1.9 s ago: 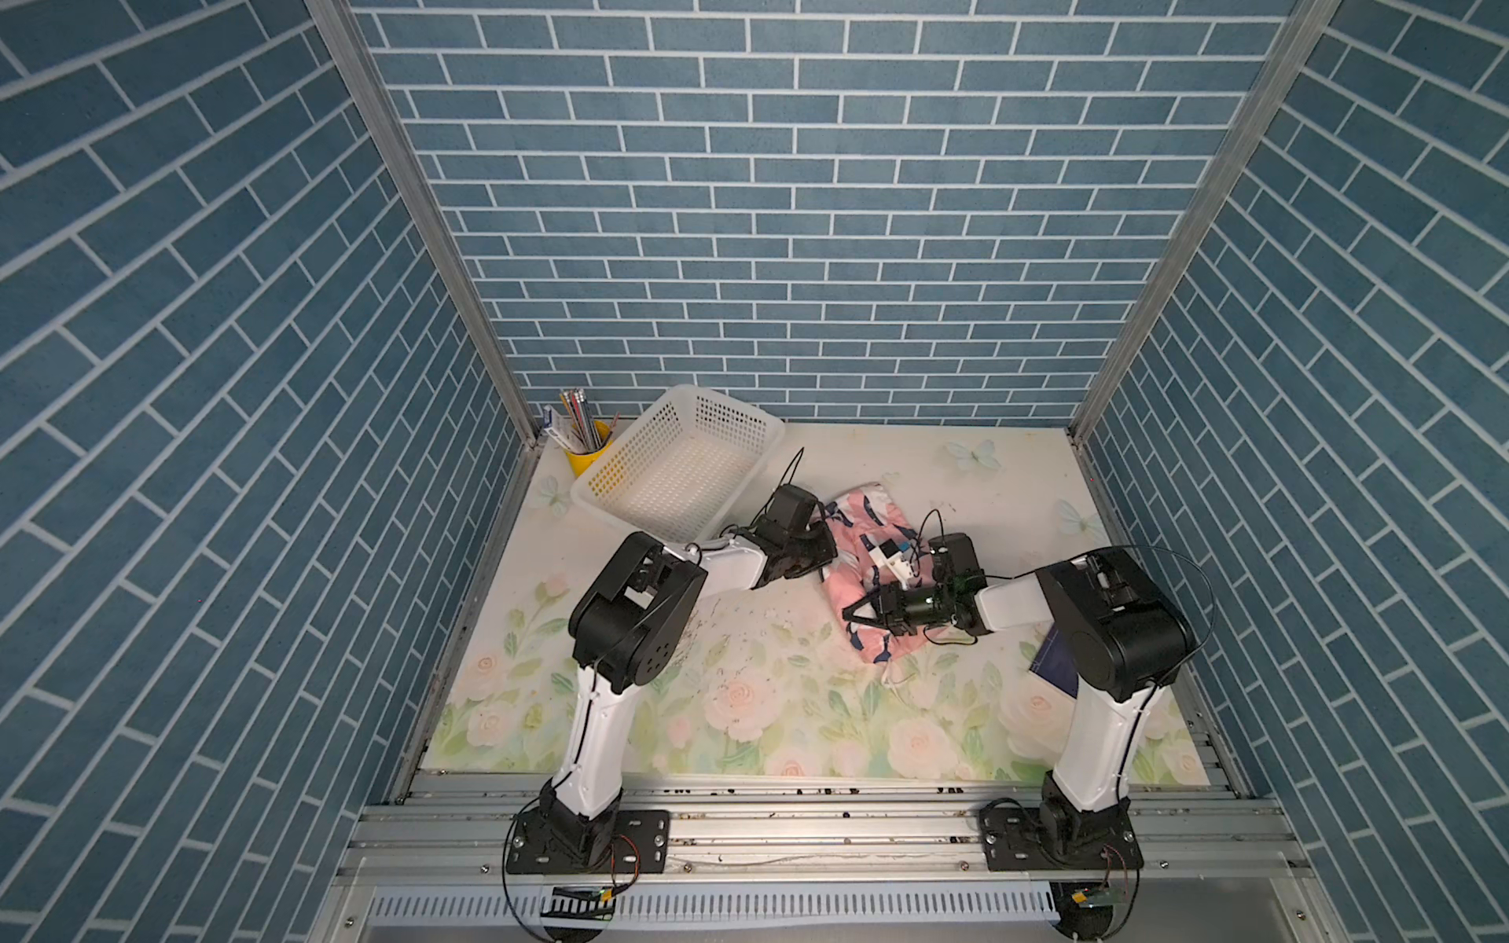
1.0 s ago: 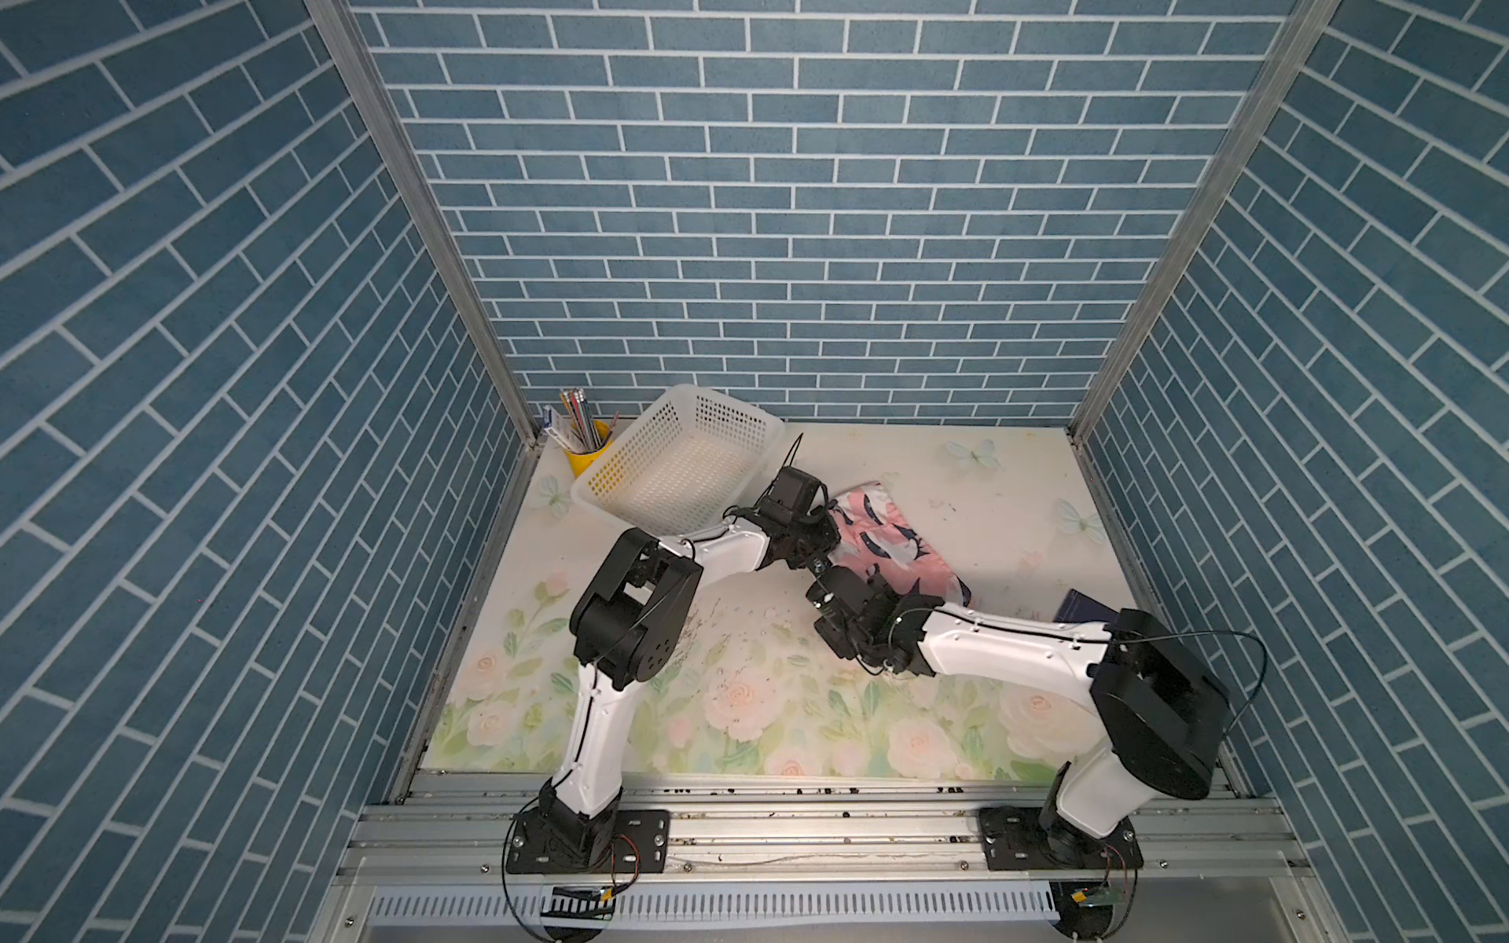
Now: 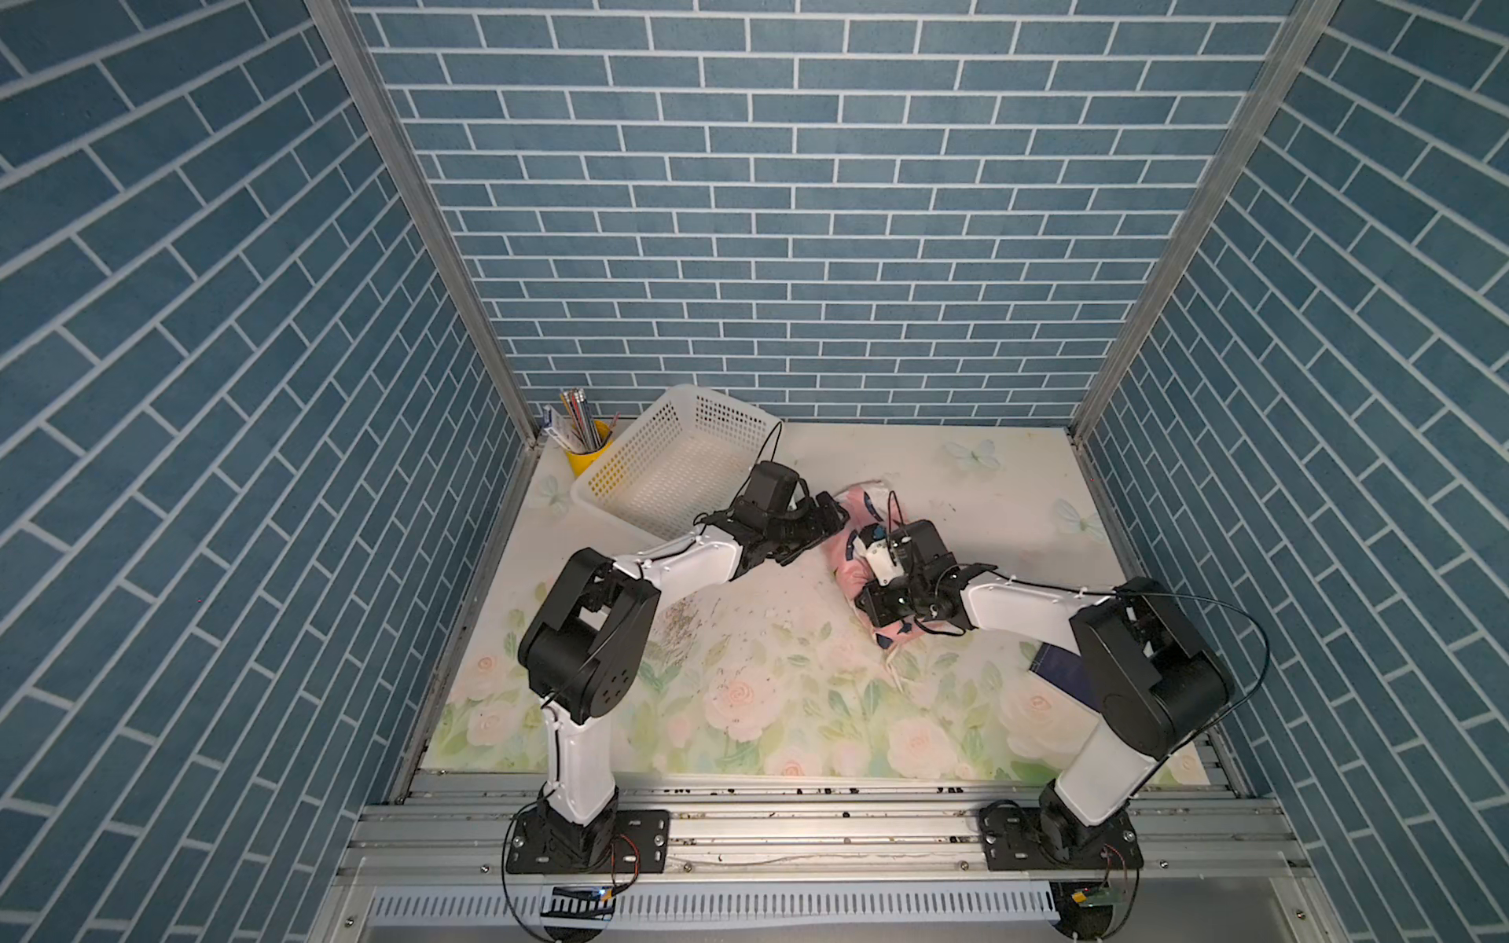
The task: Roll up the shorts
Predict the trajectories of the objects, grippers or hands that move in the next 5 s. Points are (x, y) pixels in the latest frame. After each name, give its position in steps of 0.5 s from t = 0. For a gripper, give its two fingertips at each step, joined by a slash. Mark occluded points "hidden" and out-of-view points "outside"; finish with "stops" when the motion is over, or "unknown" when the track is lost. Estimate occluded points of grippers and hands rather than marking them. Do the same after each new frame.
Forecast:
robot's left gripper: (813, 540)/(848, 517) (805, 556)/(843, 538) (820, 555)/(836, 548) (827, 549)/(830, 547) (827, 548)/(830, 546) (828, 548)/(830, 546) (816, 542)/(850, 519) (811, 544)/(849, 526) (829, 543)/(841, 538) stops
robot's right gripper: (856, 603)/(861, 601) (844, 617)/(847, 617) (846, 616)/(848, 617) (870, 594)/(890, 593) (847, 620)/(888, 591) (849, 621)/(873, 596) (857, 599)/(864, 595) (850, 605)/(853, 606) (850, 605)/(855, 610) (855, 587)/(884, 584) (849, 596)/(874, 583)

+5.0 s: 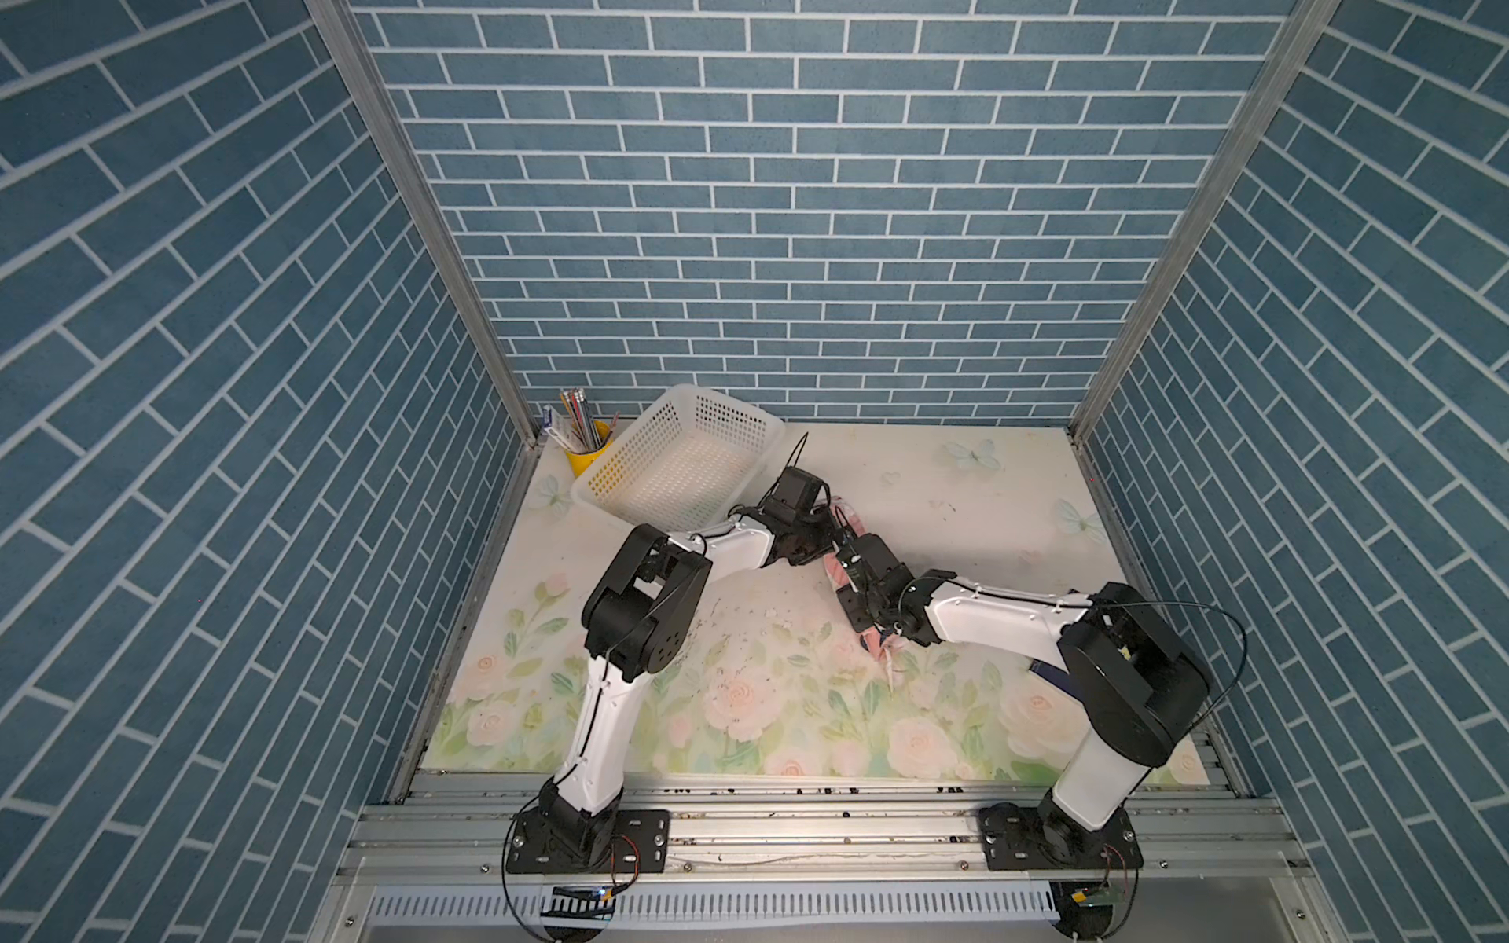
pink and navy patterned shorts: (865, 575) (868, 568) (865, 568) (865, 571) (858, 575) (853, 578) (851, 578) (851, 554) (832, 542) (830, 526) (791, 468)
white plastic basket: (679, 464) (679, 464) (679, 464) (679, 464) (679, 464) (679, 464) (679, 464) (679, 464) (679, 464) (684, 467) (752, 498)
robot's left gripper: (836, 541)/(839, 539) (816, 553)/(853, 533) (828, 550)/(861, 533) (848, 542)/(853, 540) (839, 550)/(844, 548) (836, 555)/(841, 554) (829, 559)/(846, 552) (765, 504)/(802, 486) (628, 538)/(664, 505) (647, 541)/(661, 527) (692, 554)/(700, 546)
robot's right gripper: (849, 596)/(874, 583) (862, 582)/(867, 581) (864, 585)/(867, 587) (873, 578)/(888, 589) (875, 550)/(903, 565) (838, 558)/(856, 565) (843, 568)/(844, 569) (847, 543)/(848, 544) (832, 529)/(834, 529) (827, 514)/(829, 515) (790, 459)/(792, 460)

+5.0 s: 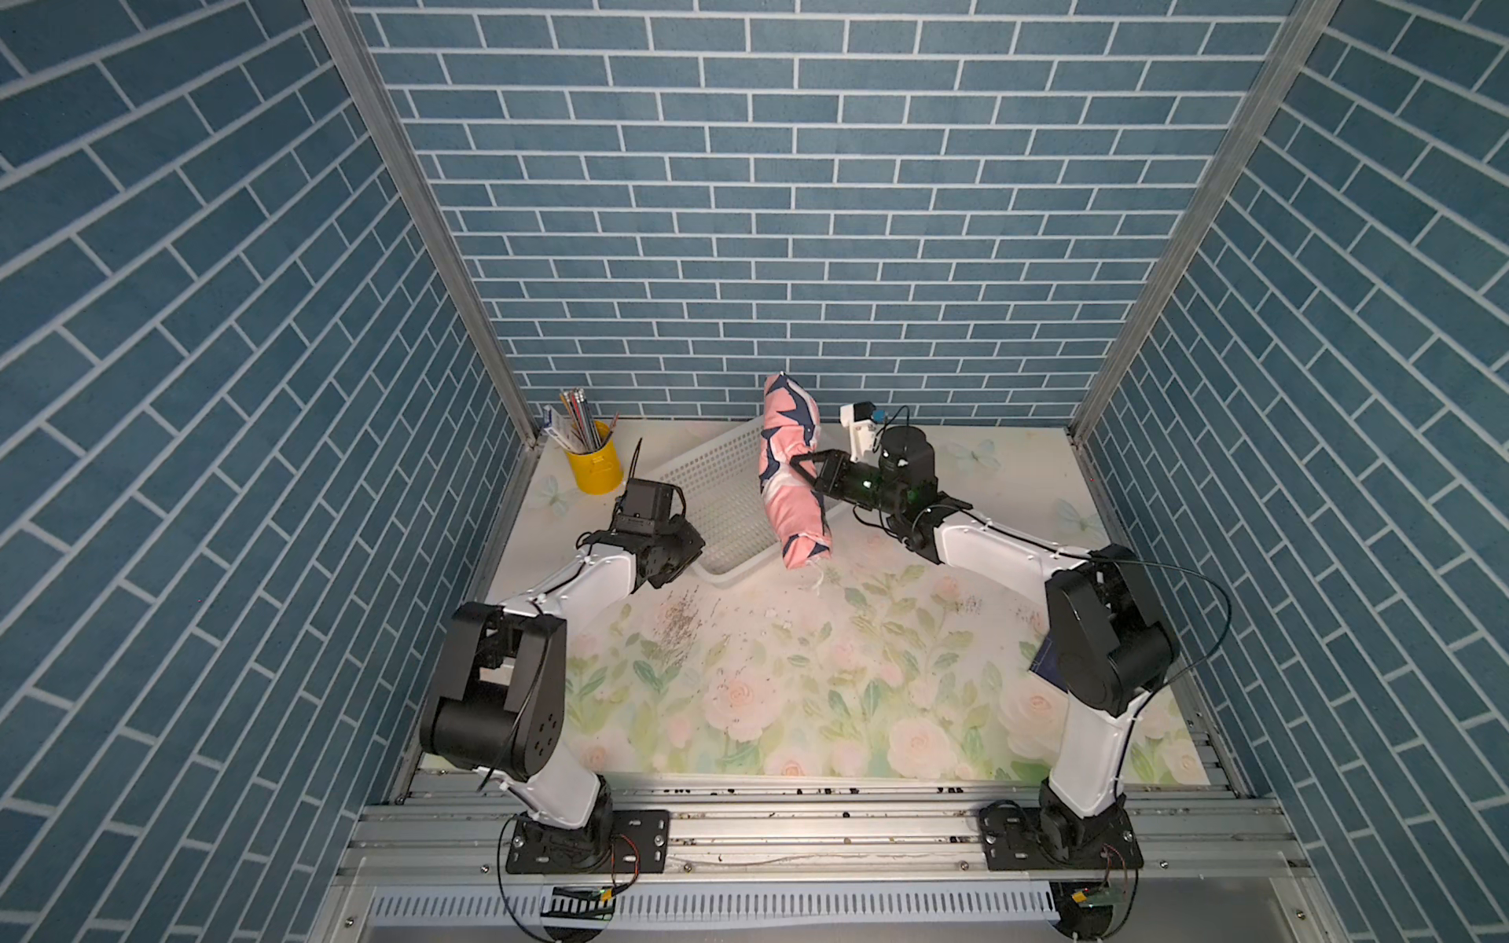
pink and navy patterned shorts: (792, 469) (782, 465) (795, 497) (802, 520) (802, 530) (804, 528) (792, 511) (788, 493) stops
white plastic basket: (750, 497) (780, 503) (800, 504) (806, 502) (802, 499) (804, 498) (789, 481) (784, 466) stops
robot's left gripper: (689, 553)/(696, 546) (701, 542)/(708, 538) (708, 526)/(716, 525) (706, 519)/(714, 518) (704, 514)/(712, 514) (702, 518)/(710, 517) (695, 504)/(703, 502) (651, 486)/(699, 480) (585, 514)/(646, 499) (564, 579)/(622, 562) (562, 566)/(621, 549)
robot's right gripper: (792, 460)/(794, 461) (785, 427)/(789, 425) (821, 511)/(822, 507) (795, 513)/(795, 508) (794, 545)/(793, 534) (795, 511)/(800, 479) (832, 500)/(847, 468) (851, 531)/(875, 503) (958, 499)/(1019, 495) (1013, 571)/(1076, 582) (1002, 550)/(1065, 556)

